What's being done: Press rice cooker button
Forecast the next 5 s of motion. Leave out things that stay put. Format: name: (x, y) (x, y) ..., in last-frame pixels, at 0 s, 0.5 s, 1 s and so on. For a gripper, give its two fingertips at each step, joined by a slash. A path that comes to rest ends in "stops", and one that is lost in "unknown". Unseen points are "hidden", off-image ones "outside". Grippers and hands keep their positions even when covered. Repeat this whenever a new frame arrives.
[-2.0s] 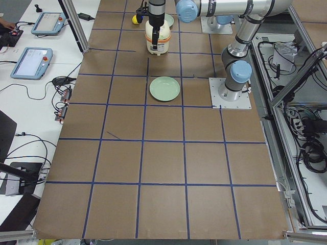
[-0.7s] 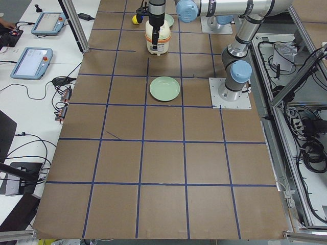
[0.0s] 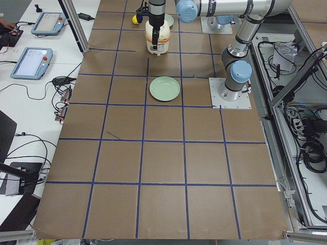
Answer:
white rice cooker lid: (158, 28) (158, 28) (158, 28) (158, 28) (158, 28) (158, 28) (158, 28) (158, 28) (158, 25) (159, 23) (161, 21)
robot's right gripper: outside outside (155, 5)/(155, 5) (156, 15)/(156, 15) (156, 18)/(156, 18) (156, 19)/(156, 19) (156, 20)/(156, 20) (156, 21)/(156, 21) (156, 21)/(156, 20) (154, 11)/(154, 10) outside

